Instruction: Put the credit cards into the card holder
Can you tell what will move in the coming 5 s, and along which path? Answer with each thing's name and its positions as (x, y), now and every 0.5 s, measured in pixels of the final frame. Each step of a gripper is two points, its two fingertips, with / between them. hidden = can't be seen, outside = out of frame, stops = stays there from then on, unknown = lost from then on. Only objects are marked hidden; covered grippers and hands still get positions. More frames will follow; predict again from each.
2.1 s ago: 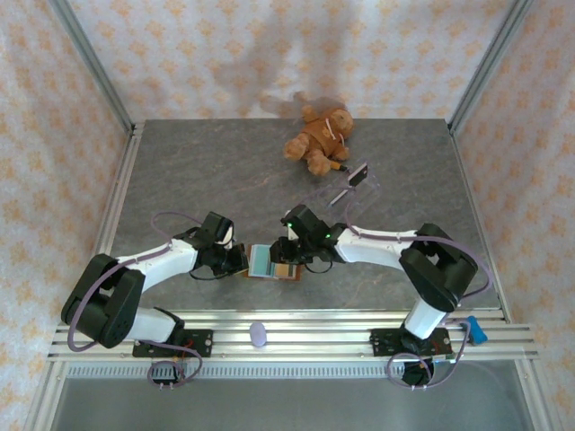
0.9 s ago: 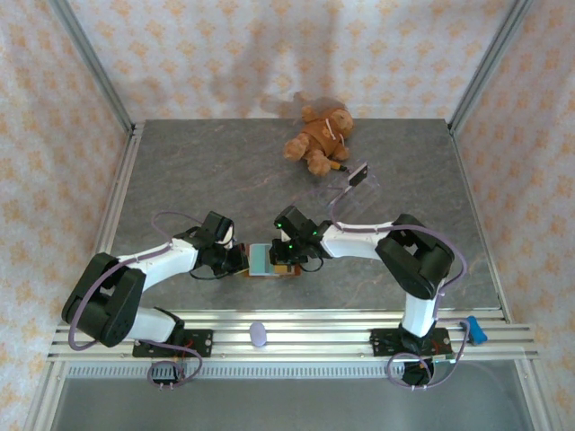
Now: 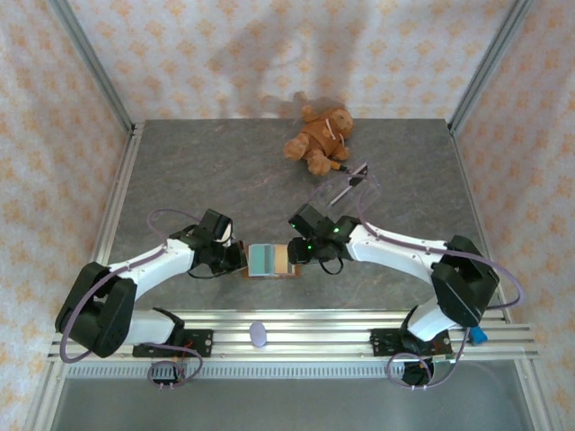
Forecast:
brown leather card holder: (272, 260) (272, 260) (274, 260) (275, 260) (277, 260) (284, 259) (294, 261) (300, 263) stops
robot's left gripper: (246, 265)/(246, 265) (242, 266)/(250, 262) (245, 265)/(253, 262) (242, 264)/(251, 260) (250, 262)/(254, 260) (270, 251)/(273, 249) (283, 255)/(286, 253) (297, 262)/(302, 260) (302, 267)/(308, 265) stops
robot's right gripper: (294, 255)/(308, 253) (302, 257)/(302, 257) (298, 257)/(298, 257) (294, 258)/(294, 258) (293, 261)/(293, 261) (289, 263)/(289, 263) (301, 262)/(301, 262) (318, 262)/(318, 262) (323, 262)/(326, 262) (321, 257)/(329, 257) (321, 260)/(323, 260)

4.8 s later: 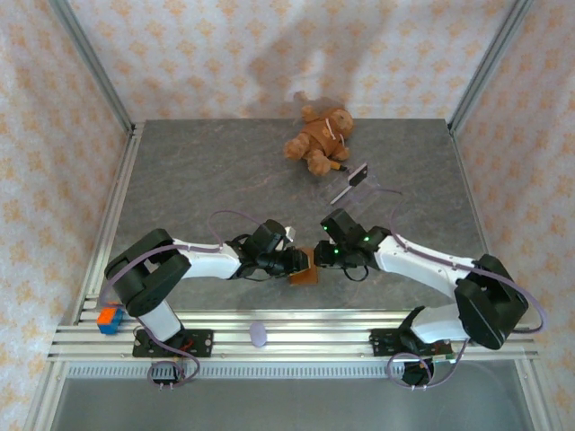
robot's left gripper: (303, 268)/(309, 266) (302, 267)/(308, 265) (292, 267)/(294, 267) (294, 267)/(295, 266) (293, 267)/(294, 266) (292, 267)/(293, 266) (291, 266)/(292, 265) (283, 262)/(287, 260) (283, 264)/(287, 262) (271, 264)/(277, 262) (223, 218)/(255, 216)
robot's right gripper: (318, 259)/(327, 259) (321, 260)/(321, 260) (312, 260)/(312, 260) (305, 266)/(305, 266) (300, 265)/(300, 265) (301, 264)/(301, 264) (300, 266)/(300, 266) (298, 265)/(298, 265) (300, 265)/(300, 265) (296, 259)/(306, 262) (326, 213)/(349, 211)

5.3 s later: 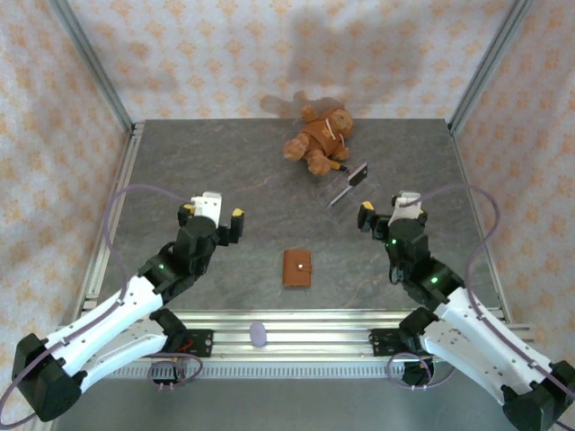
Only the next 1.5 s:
robot's left gripper: (198, 204)/(235, 210) (171, 209)/(205, 210) (173, 206)/(204, 205) (169, 199)/(201, 195)
robot's right gripper: (369, 204)/(405, 207) (392, 221)/(425, 227) (390, 204)/(420, 211) (391, 194)/(421, 202)

